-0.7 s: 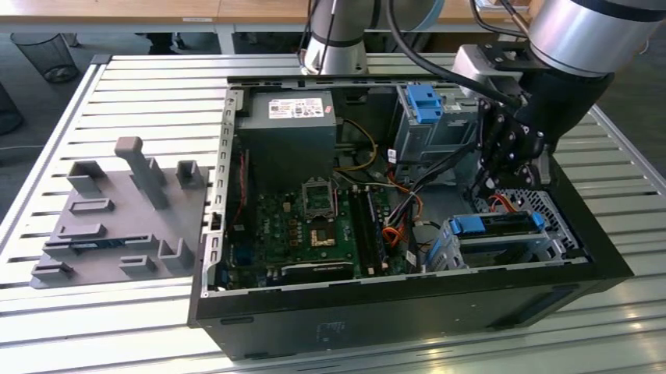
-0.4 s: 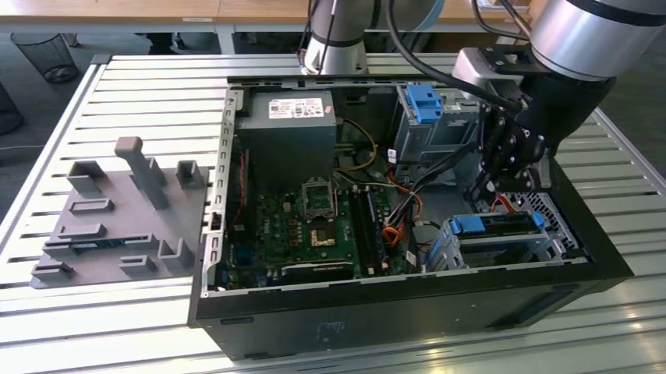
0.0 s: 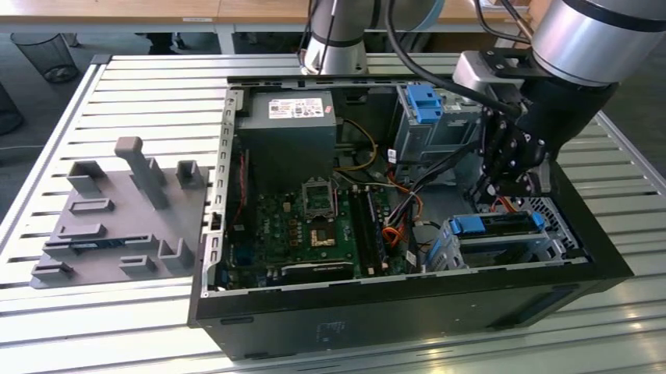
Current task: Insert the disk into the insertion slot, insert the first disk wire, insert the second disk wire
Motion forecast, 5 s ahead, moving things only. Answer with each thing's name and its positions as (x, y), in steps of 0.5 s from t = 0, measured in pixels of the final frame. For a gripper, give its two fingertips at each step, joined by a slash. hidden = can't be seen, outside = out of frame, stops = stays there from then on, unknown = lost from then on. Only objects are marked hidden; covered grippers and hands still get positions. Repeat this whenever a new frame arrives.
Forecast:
black robot gripper: (470, 205)/(482, 206) (473, 210)/(484, 211) (476, 214)/(487, 215) (479, 217)/(491, 218) (482, 219)/(493, 220) (484, 221)/(495, 222) stops

